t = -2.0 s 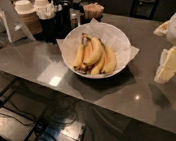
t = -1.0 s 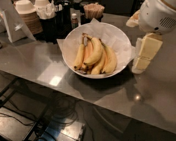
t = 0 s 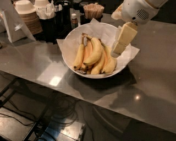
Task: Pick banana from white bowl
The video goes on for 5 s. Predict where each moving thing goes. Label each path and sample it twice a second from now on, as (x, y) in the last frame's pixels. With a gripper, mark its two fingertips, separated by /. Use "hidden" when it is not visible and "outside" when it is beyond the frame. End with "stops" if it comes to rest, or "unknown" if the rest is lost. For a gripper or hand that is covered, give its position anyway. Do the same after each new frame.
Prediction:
robot gripper: (114, 56)/(112, 17) (113, 55)/(114, 21) (109, 56)/(113, 24) (95, 51)/(105, 29) (88, 49)/(101, 31) (80, 51)/(96, 34) (70, 53)/(90, 38) (71, 54)/(92, 40) (72, 56)/(95, 43) (75, 55)/(95, 43) (81, 54)/(94, 45)

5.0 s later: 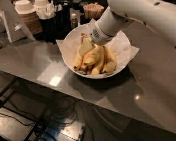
yellow banana: (94, 52) (92, 55) (94, 51) (99, 43) (110, 34) (120, 27) (127, 26) (140, 24) (149, 24) (136, 28) (124, 31)
white paper-lined bowl: (96, 51) (92, 54) (90, 55) stops
robot gripper: (81, 54)/(94, 45) (83, 51)/(91, 45) (87, 42)/(94, 39) (94, 31)/(101, 29) (106, 21)/(113, 20) (116, 13)/(123, 13) (121, 9)/(129, 9) (134, 2)/(143, 2) (144, 0)/(153, 0) (129, 5)/(137, 4) (113, 11)/(121, 7)

